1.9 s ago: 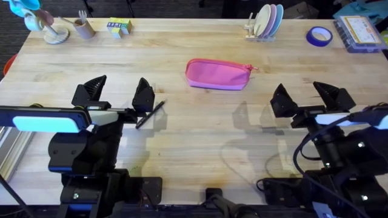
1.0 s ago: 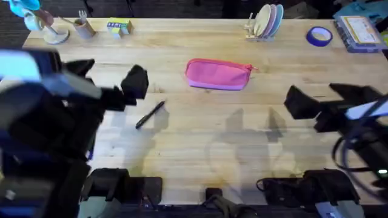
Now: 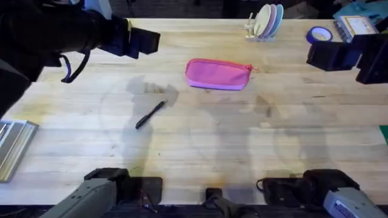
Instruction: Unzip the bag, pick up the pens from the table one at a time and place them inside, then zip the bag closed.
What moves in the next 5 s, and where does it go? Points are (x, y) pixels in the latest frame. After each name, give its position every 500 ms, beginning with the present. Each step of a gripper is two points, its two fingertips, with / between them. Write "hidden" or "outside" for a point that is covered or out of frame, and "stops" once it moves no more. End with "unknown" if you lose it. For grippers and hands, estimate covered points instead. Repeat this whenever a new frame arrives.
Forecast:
robot's left gripper: (117, 23)/(151, 35) (151, 14)/(169, 52) (153, 15)/(168, 55) (162, 35)/(171, 65) (166, 36)/(175, 64) (181, 43)/(187, 69) (195, 51)/(198, 76) (195, 54)/(198, 76) (198, 67)/(198, 67) stops
robot's right gripper: (314, 48)/(359, 46) (314, 48)/(359, 46) (314, 48)/(359, 46) (314, 48)/(359, 46) (314, 48)/(359, 46) (314, 48)/(359, 46) (314, 48)/(359, 46) (314, 48)/(359, 46) (314, 48)/(359, 47) (296, 49)/(333, 48) (278, 43)/(303, 58)

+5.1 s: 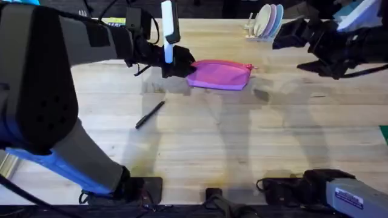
pink zippered pencil bag: (218, 75) (218, 75) (218, 75) (218, 75) (218, 75) (218, 75) (221, 74) (220, 71) (218, 69) (215, 67) (212, 66)
robot's right gripper: (277, 45)/(300, 64) (277, 47)/(298, 68) (263, 49)/(282, 70) (248, 50)/(264, 71) (243, 55)/(255, 72) (248, 64)/(248, 64) (252, 56)/(252, 56) (254, 64)/(254, 64) (250, 57)/(250, 57) (229, 46)/(229, 46) (203, 43)/(203, 43)

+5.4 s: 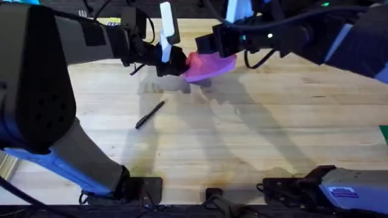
pink zippered pencil bag: (210, 65) (216, 70) stops
robot's right gripper: (201, 43)/(214, 39) (238, 29)/(269, 26) (250, 35)/(281, 33) (277, 61)/(314, 60) (274, 61)/(310, 61) (260, 62)/(293, 64) (247, 64)/(278, 65) (238, 65)/(266, 67) (226, 68)/(251, 71) (226, 69)/(247, 73) (234, 68)/(243, 69)

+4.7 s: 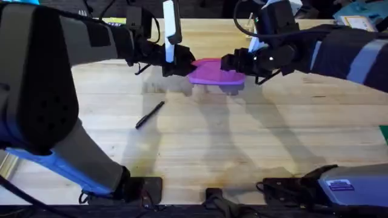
robot's left gripper: (198, 65)/(198, 65) (198, 65)/(198, 65) (198, 65)/(198, 65) (198, 65)/(198, 66) (197, 65)/(197, 65) (196, 65)/(196, 65) (196, 65)/(196, 65) (196, 65)/(196, 65) (196, 65)/(196, 65) (196, 65)/(196, 65) (195, 54)/(198, 78)
robot's right gripper: (228, 68)/(245, 70) (237, 68)/(240, 68) (240, 68)/(240, 68) (242, 60)/(242, 60) (234, 56)/(234, 56) (217, 57)/(217, 57) (198, 55)/(198, 55) (191, 55)/(191, 55) (182, 53)/(207, 53) (196, 59)/(224, 56) (201, 61)/(230, 56)

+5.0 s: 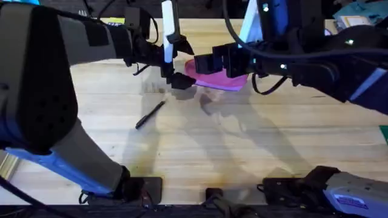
robot's left gripper: (195, 54)/(198, 78) (189, 46)/(193, 72) (183, 47)/(188, 75) stops
robot's right gripper: (201, 61)/(230, 56) (208, 69)/(236, 55) (215, 52)/(243, 25) (223, 64)/(247, 37) (241, 48)/(243, 46) (238, 49)/(238, 49) (232, 58)/(232, 58) (225, 60)/(225, 60) (222, 67)/(222, 67) (218, 76)/(228, 53) (220, 76)/(232, 52)

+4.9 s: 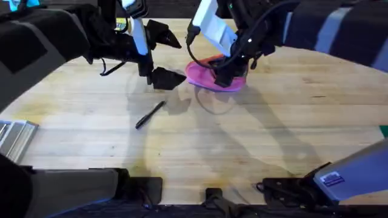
robot's left gripper: (181, 47)/(187, 75) (179, 47)/(186, 75) (178, 49)/(184, 76) (160, 53)/(171, 81) (136, 70)/(156, 96) (127, 79)/(151, 99) (122, 83)/(148, 102) (136, 86)/(158, 104) (142, 93)/(161, 109) (145, 96)/(164, 112) (149, 98)/(167, 114)
robot's right gripper: (219, 77)/(230, 53) (225, 61)/(244, 35) (240, 53)/(268, 26) (260, 59)/(297, 37) (270, 67)/(309, 51) (269, 67)/(309, 52) (269, 66)/(309, 53) (269, 66)/(309, 53) (272, 65)/(312, 52) stops

